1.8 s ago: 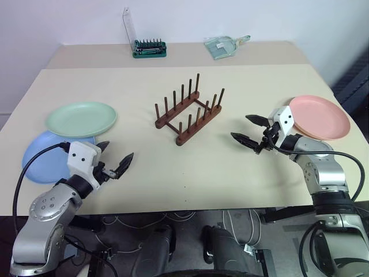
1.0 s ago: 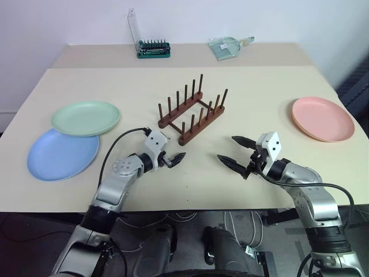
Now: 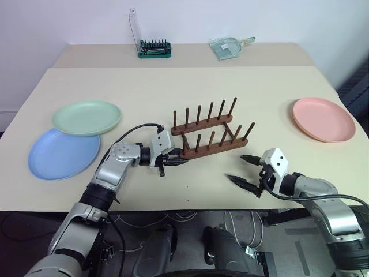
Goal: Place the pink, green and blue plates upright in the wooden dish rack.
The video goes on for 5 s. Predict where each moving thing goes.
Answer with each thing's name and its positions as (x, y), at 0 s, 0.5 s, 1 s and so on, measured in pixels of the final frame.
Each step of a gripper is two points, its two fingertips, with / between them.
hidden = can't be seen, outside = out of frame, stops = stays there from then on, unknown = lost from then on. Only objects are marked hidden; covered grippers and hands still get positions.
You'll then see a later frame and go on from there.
wooden dish rack: (210, 131) (208, 131) (206, 129) (205, 123) (204, 118) stops
pink plate: (325, 120) (322, 118) (318, 117) (317, 117) (317, 117) (317, 117) (320, 114) (284, 61) (243, 53) (240, 78) (238, 90)
left gripper: (184, 151)/(189, 160) (181, 162)/(183, 167) (183, 164)/(184, 166) (188, 147)/(189, 149) (182, 141)/(184, 143) (193, 154)/(194, 156) (201, 163)/(202, 165) (192, 152)/(193, 154) (184, 140)/(185, 142) (185, 137)/(186, 140) (178, 130)/(182, 137)
right gripper: (227, 175)/(240, 156) (234, 166)/(240, 156) (235, 155)/(236, 152) (231, 144)/(232, 142) (235, 139)/(237, 136) (264, 135)/(268, 129) (287, 130)/(290, 124) (269, 74)/(274, 72) (244, 53)/(249, 53) (243, 69)/(247, 69) (258, 50)/(270, 53)

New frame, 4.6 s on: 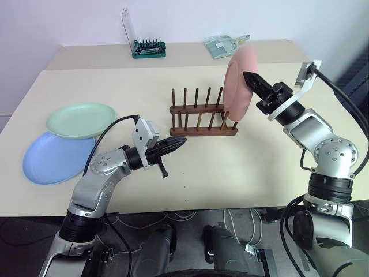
pink plate: (240, 83) (238, 92) (238, 94) (238, 94) (238, 94) (238, 94) (238, 94) (238, 94) (233, 94) (231, 93) (229, 93)
green plate: (82, 121) (82, 121) (81, 120) (80, 120) (88, 122) (114, 62) (158, 51) (163, 53) (173, 58) (192, 65) (202, 81)
blue plate: (60, 156) (60, 156) (58, 156) (58, 156) (58, 156) (57, 155) (56, 154) (56, 154) (55, 155) (52, 157) (51, 158)
left gripper: (186, 137)/(187, 140) (176, 128)/(181, 136) (63, 114)/(87, 112) (57, 122)/(68, 121) (59, 127)/(63, 126) (71, 58)/(75, 56) (114, 40)/(119, 38) (88, 28)/(111, 12) (81, 52)/(102, 45) (128, 109)/(149, 120) (149, 130)/(169, 149)
right gripper: (243, 72)/(247, 72) (262, 45)/(275, 49) (219, 86)/(230, 59) (201, 128)/(207, 94) (197, 143)/(203, 110) (185, 131)/(192, 94) (166, 111)/(170, 83) (160, 103)/(159, 93) (169, 87)/(170, 83) (188, 64)/(192, 62) (198, 63)/(203, 63)

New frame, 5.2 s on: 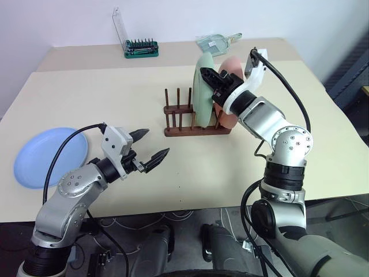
pink plate: (229, 93) (229, 93) (232, 93) (234, 93) (238, 94) (238, 94) (229, 93) stops
green plate: (203, 89) (202, 91) (204, 91) (207, 91) (211, 93) (211, 93) (202, 93) stops
blue plate: (51, 158) (51, 158) (52, 157) (53, 156) (76, 117) (100, 71) (153, 63) (155, 62) (147, 57) (154, 46) (168, 77)
left gripper: (149, 129)/(170, 148) (149, 128)/(170, 147) (88, 148)/(101, 155) (13, 173)/(14, 167) (36, 129)/(39, 126) (54, 73)/(58, 70) (108, 54)/(112, 51) (66, 52)/(69, 42) (14, 62)/(20, 46) (79, 117)/(106, 124) (107, 128)/(129, 138)
right gripper: (200, 68)/(205, 68) (191, 60)/(204, 60) (174, 78)/(189, 64) (152, 100)/(161, 66) (151, 110)/(157, 77) (151, 120)/(154, 87) (153, 122)/(153, 97) (151, 117)/(149, 102) (145, 97)/(145, 92) (143, 41)/(153, 40) (162, 58)/(166, 58)

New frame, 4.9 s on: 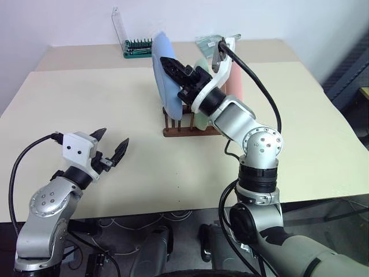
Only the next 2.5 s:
pink plate: (229, 93) (229, 91) (229, 91) (232, 91) (234, 91) (238, 92)
green plate: (202, 93) (202, 92) (202, 92) (204, 92) (206, 92) (210, 92)
blue plate: (167, 76) (173, 81) (174, 96) (176, 95) (177, 94) (182, 95)
left gripper: (107, 128)/(129, 138) (109, 128)/(131, 138) (110, 128)/(132, 137) (110, 126)/(133, 137) (108, 129)/(129, 138) (107, 147)/(127, 155)
right gripper: (160, 58)/(165, 58) (167, 61)/(172, 61) (164, 61)/(173, 61) (146, 29)/(174, 28) (259, 67)/(287, 44) (255, 143)/(275, 128)

